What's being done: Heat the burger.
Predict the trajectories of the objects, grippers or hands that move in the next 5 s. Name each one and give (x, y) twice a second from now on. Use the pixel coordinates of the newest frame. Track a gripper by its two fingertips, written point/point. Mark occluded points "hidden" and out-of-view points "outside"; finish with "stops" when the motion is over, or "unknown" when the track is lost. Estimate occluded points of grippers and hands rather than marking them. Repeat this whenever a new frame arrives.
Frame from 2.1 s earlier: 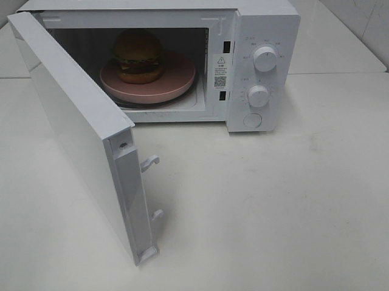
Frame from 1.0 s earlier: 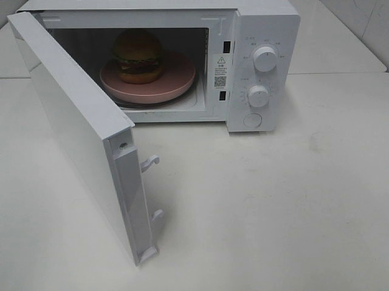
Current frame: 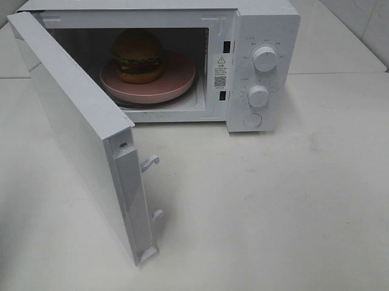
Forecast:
white microwave door: (83, 129) (83, 129) (83, 129) (98, 119) (114, 110) (130, 89) (132, 79) (132, 76) stops
left gripper: outside outside outside outside (80, 91)/(82, 96) (109, 78)/(111, 83) (141, 64)/(144, 68) (168, 58)/(171, 61) (188, 56)/(191, 60) (179, 60)/(182, 64) (176, 114)/(179, 117)

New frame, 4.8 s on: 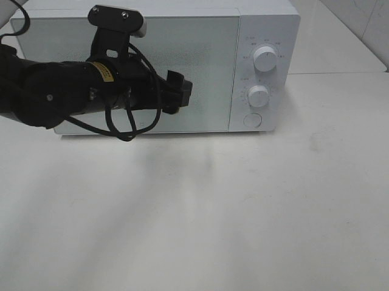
left gripper: (187, 84)/(190, 89) (158, 158)/(162, 159) (66, 168)/(71, 166) outside outside outside outside outside outside outside outside

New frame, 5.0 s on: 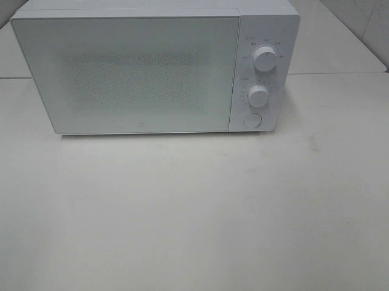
right gripper: outside outside outside outside (344, 91)/(347, 85) (332, 101)/(337, 96) (314, 107)/(333, 109) (285, 114)/(319, 116) (256, 108)/(297, 109) (241, 97)/(284, 99) (237, 92)/(280, 95)

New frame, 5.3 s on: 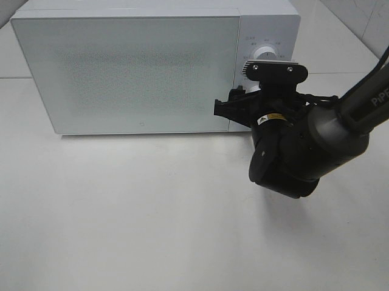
right gripper: (238, 92)/(280, 95) (236, 93)/(279, 95) (236, 94)/(278, 95) (236, 94)/(278, 95) (242, 93)/(273, 95) (247, 94)/(269, 96) (248, 93)/(269, 97) (250, 89)/(268, 100) (253, 86)/(265, 103) (256, 85)/(262, 105) (258, 85)/(258, 106)

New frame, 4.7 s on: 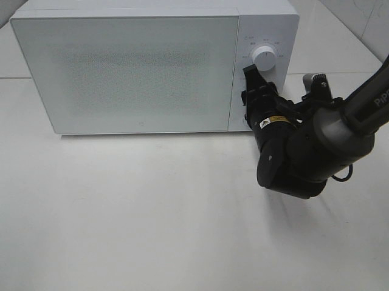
right gripper: (257, 85)/(260, 106) (259, 84)/(257, 107) (260, 85)/(256, 106) (261, 85)/(255, 106) (262, 85)/(254, 106) (258, 82)/(252, 111) (258, 81)/(253, 118) (249, 79)/(257, 120) (220, 91)/(229, 115) (233, 148)/(238, 145) (268, 188)/(267, 178)

